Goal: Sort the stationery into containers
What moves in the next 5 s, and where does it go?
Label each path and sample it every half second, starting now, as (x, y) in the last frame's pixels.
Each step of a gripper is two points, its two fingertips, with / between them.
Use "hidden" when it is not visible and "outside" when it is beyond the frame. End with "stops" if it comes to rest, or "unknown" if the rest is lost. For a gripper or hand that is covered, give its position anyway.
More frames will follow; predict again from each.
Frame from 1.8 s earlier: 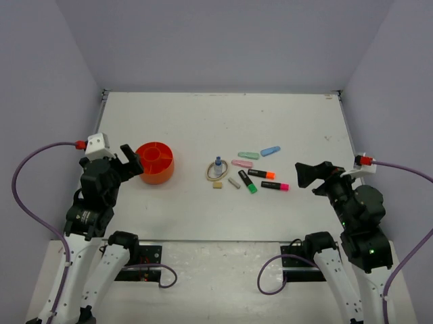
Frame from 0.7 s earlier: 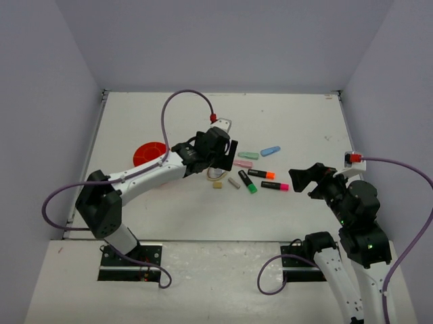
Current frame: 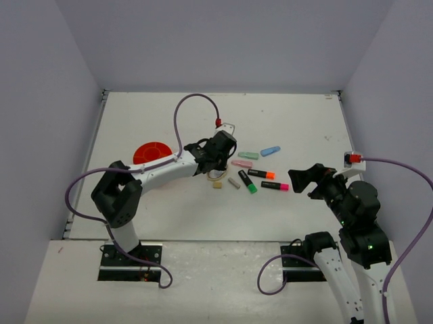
clear spray bottle with blue cap: (217, 167) (213, 163) hidden hidden (142, 150) (141, 151) (141, 151) (142, 149) (146, 146) (150, 143) (150, 143)
robot's left gripper: (215, 161)/(221, 163) (207, 153)/(211, 154) (131, 126)/(136, 124) (128, 137)/(133, 136) (132, 144)/(136, 142) (131, 145)/(135, 143) (131, 145)/(135, 143) (132, 140)/(136, 138) (128, 143)/(140, 138) (121, 144)/(139, 136) (117, 140)/(142, 130)

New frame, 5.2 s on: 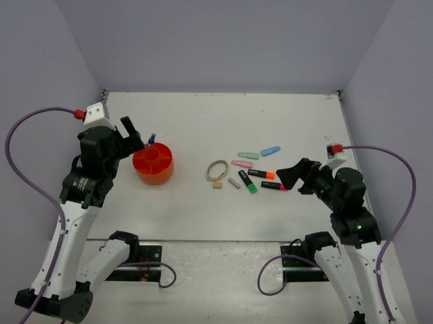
grey stick eraser: (234, 183) (234, 183) (234, 183) (234, 183) (235, 184) (194, 165) hidden hidden hidden hidden (146, 172)
robot's left gripper: (110, 142)/(137, 133) (112, 164)/(138, 157) (116, 162)/(141, 156) (119, 162)/(144, 156) (120, 161)/(145, 155) (120, 161)/(145, 155) (114, 161)/(140, 155) (110, 163)/(136, 155) stops
robot's right gripper: (278, 170)/(297, 172) (254, 176)/(272, 178) (244, 181)/(256, 180) (232, 183)/(240, 180) (236, 184)/(236, 183) (214, 175)/(214, 175) (157, 159)/(158, 159) (143, 165)/(143, 165) (146, 167)/(147, 166) (141, 166)/(147, 161) (166, 178)/(173, 172)

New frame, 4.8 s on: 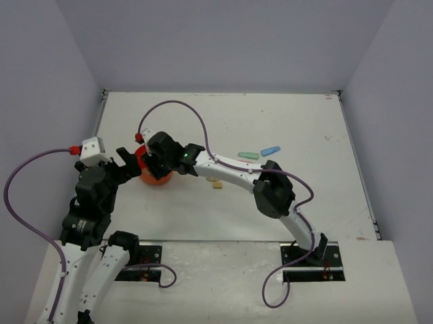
robot's left gripper: (108, 163)/(134, 155) (107, 163)/(133, 155) (108, 163)/(135, 155) (109, 163)/(135, 155) (109, 163)/(136, 155) (105, 164)/(131, 155) (93, 169)/(119, 157) stops
robot's right gripper: (151, 174)/(158, 168) (210, 161)/(219, 158) (214, 187)/(226, 185) (213, 186)/(220, 185) (190, 190)/(196, 187) (134, 165)/(140, 161) (133, 171)/(138, 166) (135, 169)/(140, 165) (135, 171)/(144, 164) (146, 177)/(155, 168) (196, 150)/(208, 148)

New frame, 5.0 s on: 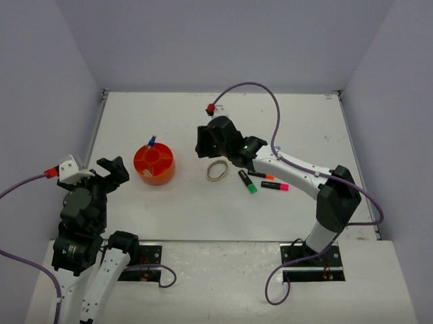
beige tape roll: (217, 170) (217, 170) (218, 171) (219, 172) (217, 175) (208, 174) (204, 172) (201, 168) (179, 147) hidden hidden
robot's left gripper: (93, 169)/(119, 157) (96, 168)/(122, 157) (98, 167)/(123, 156) (98, 167)/(123, 156) (99, 167)/(124, 156) (146, 155)/(168, 154) (192, 165)/(204, 169) (197, 162)/(200, 163) (170, 142)/(173, 141) (161, 140)/(164, 139) (157, 141)/(160, 139)
robot's right gripper: (196, 150)/(208, 148) (217, 173)/(224, 173) (216, 172)/(224, 172) (221, 177)/(229, 177) (223, 178)/(226, 178) (216, 179)/(217, 179) (211, 170)/(211, 169) (209, 171)/(214, 169) (225, 174)/(249, 169) (238, 180)/(262, 176) (239, 181)/(263, 177)

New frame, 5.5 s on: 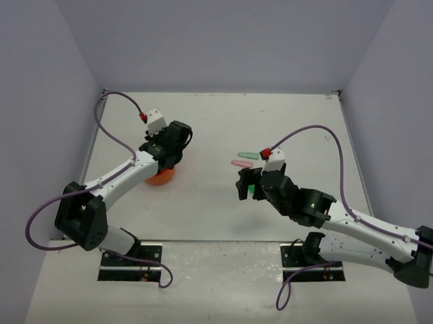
robot's left gripper: (157, 143)/(160, 141) (152, 146)/(172, 136) (145, 136)/(168, 125) (126, 155)/(151, 148) (127, 165)/(152, 159) stops
robot's right gripper: (237, 183)/(261, 178) (237, 183)/(260, 179) (253, 163)/(276, 169) (255, 150)/(271, 159) (256, 152)/(267, 159) (259, 153)/(268, 162) (262, 154)/(268, 161) (259, 149)/(269, 162) (263, 150)/(269, 162) (265, 153)/(267, 159) (264, 155)/(266, 159)

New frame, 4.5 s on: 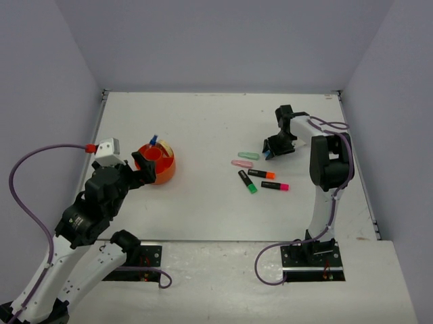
translucent blue mini highlighter: (272, 151) (272, 151) (269, 153) hidden hidden (211, 167) (206, 164) hidden hidden hidden hidden
robot's left gripper: (128, 166)/(153, 162) (127, 166)/(153, 161) (128, 166)/(153, 161) (140, 161)/(164, 158) (184, 151)/(200, 156) (198, 152)/(207, 158) (206, 158)/(207, 158) (167, 150)/(169, 150) (154, 156)/(156, 155) (147, 165)/(157, 161) (143, 157)/(166, 148)
robot's right gripper: (265, 153)/(267, 159) (264, 155)/(266, 159) (264, 156)/(267, 160) (251, 154)/(255, 156) (221, 177)/(225, 174) (211, 179)/(215, 175) (207, 176)/(212, 173) (226, 179)/(250, 169) (236, 188)/(258, 179) (237, 188)/(260, 179) (245, 169)/(268, 170)

